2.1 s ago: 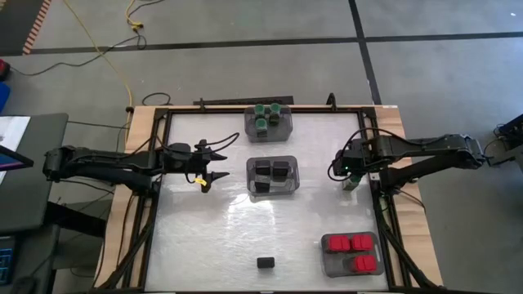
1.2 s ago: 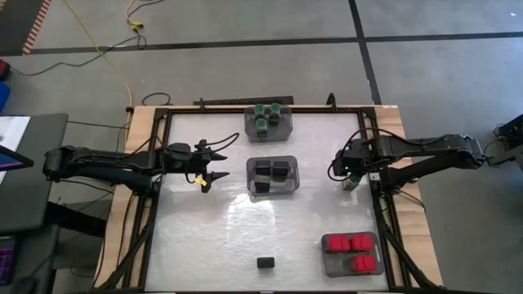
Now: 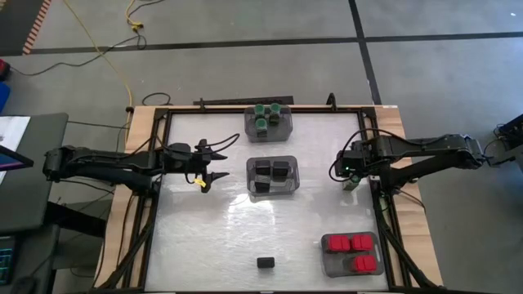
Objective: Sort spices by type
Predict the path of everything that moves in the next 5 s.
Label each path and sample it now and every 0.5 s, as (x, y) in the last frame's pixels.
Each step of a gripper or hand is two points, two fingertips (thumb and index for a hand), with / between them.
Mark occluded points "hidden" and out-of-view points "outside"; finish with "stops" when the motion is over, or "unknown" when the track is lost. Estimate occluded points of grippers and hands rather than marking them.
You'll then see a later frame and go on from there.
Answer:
green-capped spice jar: (351, 182) (351, 182) (351, 182) (351, 182) (351, 182) (351, 182) (351, 182) (346, 178) (322, 153) (299, 120) (288, 122)
robot's left gripper: (228, 158)/(230, 172) (228, 158)/(230, 172) (228, 158)/(230, 172) (228, 158)/(230, 172) (228, 158)/(230, 172) (228, 158)/(230, 172) (228, 158)/(230, 172) (228, 157)/(229, 171) (215, 154)/(217, 169) (210, 158)/(210, 173) (209, 159)/(210, 174)
robot's right gripper: (345, 173)/(365, 172) (345, 173)/(365, 172) (345, 175)/(365, 174) (345, 181)/(365, 181) (345, 181)/(365, 181) (345, 180)/(365, 180) (346, 180)/(364, 180) (343, 181)/(354, 181) (328, 151)/(338, 149) (293, 115)/(301, 107) (284, 122)/(286, 112)

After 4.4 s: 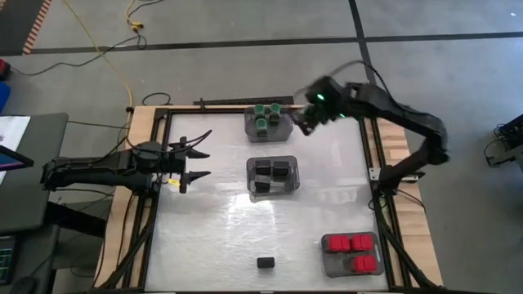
green-capped spice jar: (301, 119) (290, 122) (279, 124) stops
robot's right gripper: (303, 119)/(311, 112) (285, 120)/(288, 110) (276, 129)/(277, 119) (275, 129)/(275, 120) (275, 132)/(275, 123) (277, 131)/(277, 121) (278, 131)/(277, 121) (277, 131)/(277, 121) (277, 132)/(277, 120) (276, 129)/(276, 114) (279, 112)/(288, 99)

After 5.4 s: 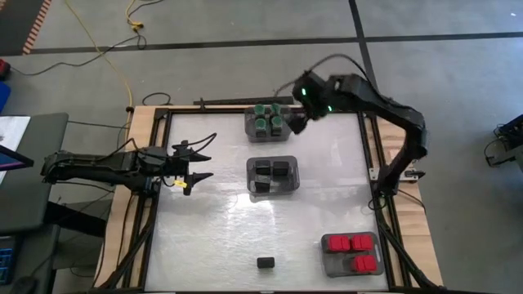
robot's left gripper: (212, 159)/(214, 173) (212, 159)/(214, 173) (212, 159)/(214, 173) (210, 158)/(212, 173) (209, 162)/(208, 177) (207, 169)/(205, 182) stops
robot's right gripper: (289, 123)/(302, 112) (295, 176)/(309, 163) (282, 219)/(290, 201) (265, 243)/(269, 223) (268, 253)/(272, 233) (269, 256)/(273, 235) (269, 266)/(269, 246) (264, 274)/(264, 254) (267, 267)/(267, 258) (277, 215)/(277, 206) (279, 188)/(279, 180)

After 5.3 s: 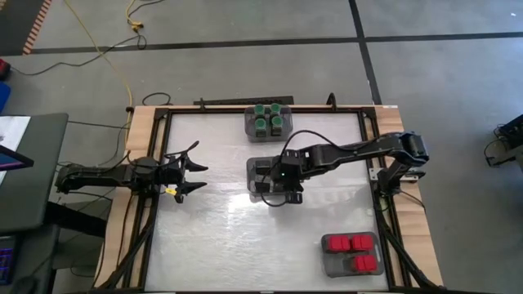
robot's right gripper: (283, 187)/(283, 179) (282, 187)/(282, 180) (283, 183)/(283, 176) (283, 184)/(283, 174) (283, 184)/(284, 175) (283, 185)/(283, 174) (279, 181)/(280, 168) (276, 175)/(278, 162) (264, 185)/(265, 171) (261, 190)/(262, 176) (262, 190)/(262, 176)

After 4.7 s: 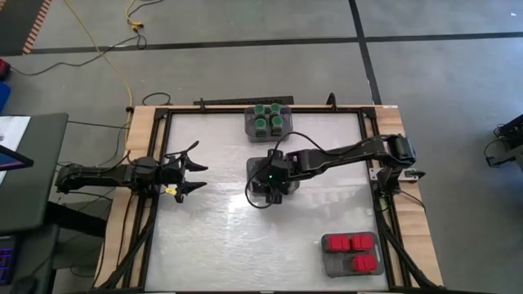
passer-by's hand: outside outside outside outside outside outside outside (220, 25)/(216, 30) (334, 19)/(331, 24) (403, 16)/(400, 20) outside

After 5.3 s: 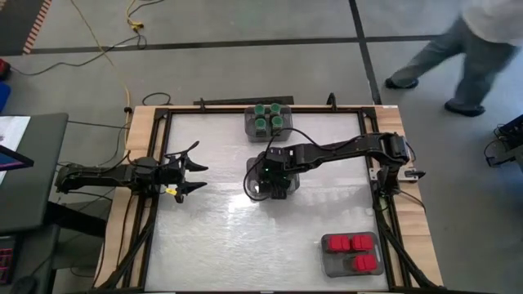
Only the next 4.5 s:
passer-by's hand: outside outside outside (497, 32)/(491, 30) (484, 40)/(478, 39) (463, 55)/(456, 55) (492, 123)/(485, 119) (489, 153)/(483, 147) outside outside
robot's right gripper: (267, 183)/(267, 175) (267, 185)/(267, 175) (267, 184)/(267, 175) (267, 185)/(266, 173) (271, 168)/(272, 156) (308, 168)/(312, 157) (318, 170)/(321, 159) (315, 173)/(318, 162) (320, 173)/(322, 163) (321, 175)/(323, 166)

